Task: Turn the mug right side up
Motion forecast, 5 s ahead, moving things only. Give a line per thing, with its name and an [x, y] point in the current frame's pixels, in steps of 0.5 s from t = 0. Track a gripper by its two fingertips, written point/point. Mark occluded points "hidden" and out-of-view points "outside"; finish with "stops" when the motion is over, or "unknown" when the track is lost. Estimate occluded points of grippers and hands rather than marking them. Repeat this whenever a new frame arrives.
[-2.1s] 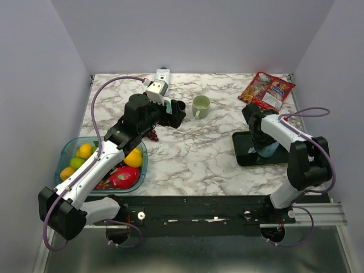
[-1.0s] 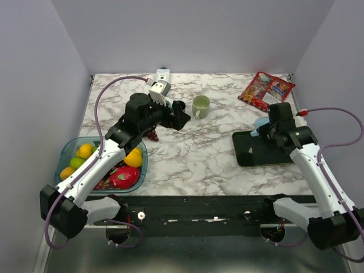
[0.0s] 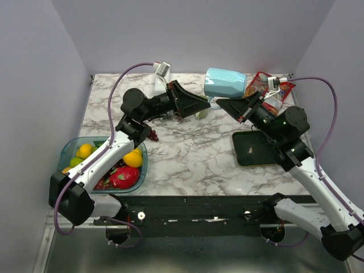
light blue faceted mug: [225, 84] [222, 83] [220, 82] [219, 82] [211, 91] [192, 101] [208, 112] [220, 111] [220, 110] hidden hidden
robot's left gripper: [207, 100]/[210, 103] [212, 100]/[212, 100] [212, 99]/[212, 99] [213, 100]/[213, 100] [206, 106]/[208, 106] [186, 112]/[188, 112] [201, 120]/[203, 121] [217, 114]/[219, 114] [216, 114]/[218, 115] [213, 114]/[221, 117] [205, 116]/[218, 121]
robot's right gripper: [218, 100]/[218, 100] [215, 99]/[216, 99] [213, 99]/[213, 99] [211, 99]/[211, 99] [208, 108]/[216, 110] [226, 121]/[238, 127] [236, 129]/[253, 138] [248, 134]/[265, 144] [249, 137]/[266, 147] [248, 137]/[265, 148] [242, 135]/[260, 145]

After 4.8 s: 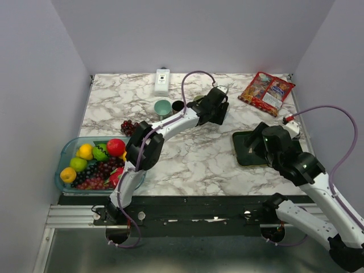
grey patterned mug: hidden hidden [275, 137] [276, 138] [276, 140] hidden [277, 142] [277, 142] [277, 142] [266, 126] [245, 103]
robot's left gripper: [209, 116]/[221, 120] [198, 111]/[214, 115] [167, 113]/[186, 119] [169, 118]/[186, 124] [173, 120]/[189, 125] [173, 121]/[189, 126] [173, 120]/[188, 125] [173, 120]/[188, 125] [173, 120]/[188, 125] [176, 120]/[191, 125] [191, 113]/[201, 116]
robot's right gripper: [246, 137]/[263, 148] [247, 125]/[263, 138] [262, 120]/[269, 134] [266, 129]/[269, 142] [267, 134]/[269, 144] [266, 143]/[268, 150] [269, 141]/[276, 154] [272, 142]/[274, 146] [273, 143]/[273, 143] [265, 130]/[265, 130] [243, 111]/[243, 111]

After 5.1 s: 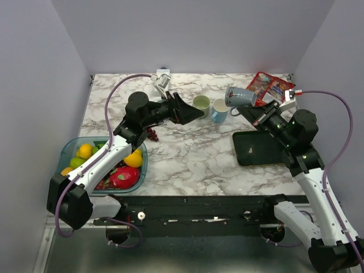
grey patterned mug: [240, 98] [237, 90] [235, 90] [236, 90] [222, 101] [178, 127] [165, 130] [162, 131] hidden [162, 132] [162, 132]
robot's left gripper: [195, 109]/[204, 112] [221, 109]/[223, 109] [231, 105]/[231, 105] [232, 105]/[232, 105] [215, 111]/[217, 111] [174, 134]/[176, 134] [163, 135]/[165, 134] [162, 136]/[164, 136] [154, 138]/[170, 135] [147, 123]/[166, 121] [151, 122]/[169, 122]
robot's right gripper: [240, 108]/[240, 108] [236, 100]/[236, 100] [234, 102]/[234, 102] [234, 104]/[234, 104] [230, 111]/[238, 112] [229, 123]/[240, 128] [230, 127]/[242, 132] [230, 127]/[243, 133] [240, 132]/[255, 143] [273, 132]/[288, 146] [289, 133]/[304, 146]

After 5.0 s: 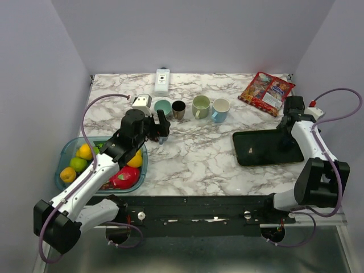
dark blue mug: hidden [290, 138] [286, 137] [283, 135] [259, 134] [237, 124] [222, 118] [213, 119] [211, 116] [210, 115] [206, 121]
robot's left gripper: [151, 122]/[169, 123] [154, 122]/[172, 123] [153, 122]/[171, 122] [153, 123]/[170, 123] [156, 126]/[172, 125] [174, 123]/[186, 126] [198, 109]/[204, 117] [207, 108]/[210, 110] [199, 109]/[207, 114] [207, 112]/[207, 112] [204, 120]/[204, 120]
robot's right gripper: [288, 133]/[303, 146] [288, 130]/[303, 141] [282, 128]/[298, 137] [278, 129]/[290, 136] [257, 128]/[268, 134] [235, 118]/[242, 121] [220, 116]/[219, 113] [212, 118]/[211, 114] [210, 115]/[211, 112] [209, 114]/[211, 111] [207, 121]/[211, 118]

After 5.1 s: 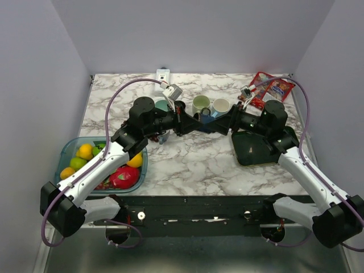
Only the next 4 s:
dark blue mug: [205, 123] [187, 130] hidden hidden [179, 133] stops
robot's left gripper: [202, 123]/[202, 123] [189, 131]/[189, 131] [187, 131]/[187, 131] [184, 136]/[184, 136] [183, 134]/[188, 139] [177, 123]/[191, 136] [144, 115]/[165, 123] [118, 112]/[142, 115] [116, 110]/[140, 114]
robot's right gripper: [207, 123]/[213, 120] [209, 123]/[218, 122] [212, 128]/[224, 132] [214, 134]/[227, 138] [215, 135]/[227, 139] [219, 136]/[233, 140] [242, 119]/[259, 125] [247, 117]/[265, 124] [247, 117]/[265, 124]

